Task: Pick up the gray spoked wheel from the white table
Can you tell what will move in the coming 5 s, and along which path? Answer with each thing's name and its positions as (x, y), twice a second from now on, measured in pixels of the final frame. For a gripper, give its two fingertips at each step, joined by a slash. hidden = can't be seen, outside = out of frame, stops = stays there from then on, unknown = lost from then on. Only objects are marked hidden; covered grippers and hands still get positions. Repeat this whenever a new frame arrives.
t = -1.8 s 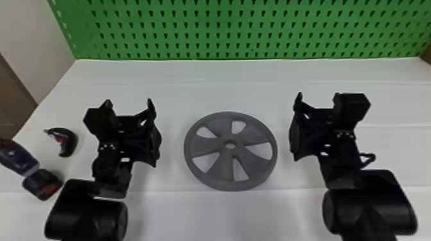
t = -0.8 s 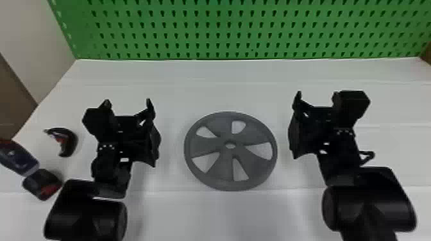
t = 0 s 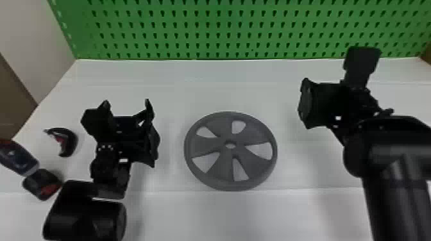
robot's right gripper: (307, 81)/(339, 83) (310, 76)/(343, 74) (307, 90)/(338, 87) (297, 113)/(324, 110) (299, 126)/(325, 124) (304, 137)/(331, 136) (303, 138)/(329, 137) (301, 140)/(328, 139) (298, 137)/(324, 134) (280, 140)/(305, 134) (269, 143)/(293, 136)

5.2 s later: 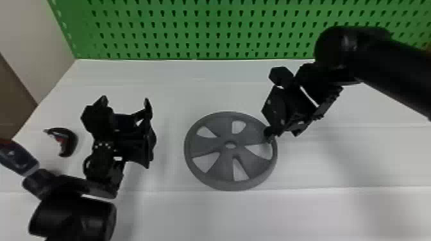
robot's right gripper: (268, 143)/(292, 136) (267, 144)/(291, 137) (269, 138)/(294, 135) (269, 138)/(294, 137) (269, 141)/(296, 141) (264, 143)/(291, 145) (272, 136)/(299, 137) (273, 135)/(300, 133) (269, 136)/(296, 133) (260, 137)/(287, 136) (259, 144)/(286, 143)

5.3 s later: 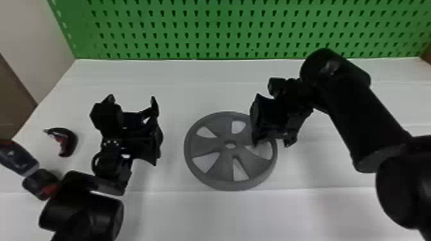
gray spoked wheel: (230, 150) (230, 150) (230, 150) (230, 150) (229, 150) (228, 152) (227, 154) (228, 149) (228, 137) (229, 121) (229, 106)
robot's right gripper: (257, 145)/(284, 145) (260, 147)/(287, 146) (257, 151)/(284, 152) (259, 151)/(285, 151) (262, 153)/(280, 153) (269, 154)/(272, 154) (269, 154)/(272, 154) (268, 152)/(272, 152) (274, 125)/(277, 125) (275, 112)/(279, 112) (272, 108)/(276, 108)

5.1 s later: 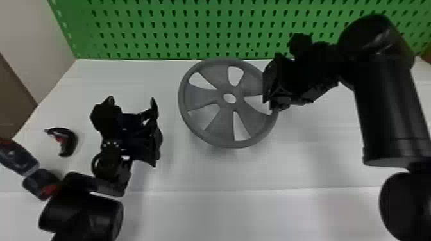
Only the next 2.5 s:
gray spoked wheel: (229, 102) (233, 83) (234, 71) (243, 63) (245, 66) (247, 69)
robot's left gripper: (117, 98)/(155, 101) (117, 94)/(155, 96) (117, 87)/(156, 88) (115, 87)/(154, 87) (112, 91)/(150, 90) (112, 92)/(150, 92)
robot's right gripper: (272, 108)/(275, 108) (274, 94)/(277, 95) (276, 80)/(279, 80) (289, 70)/(292, 70) (292, 72)/(296, 72) (296, 74)/(300, 74)

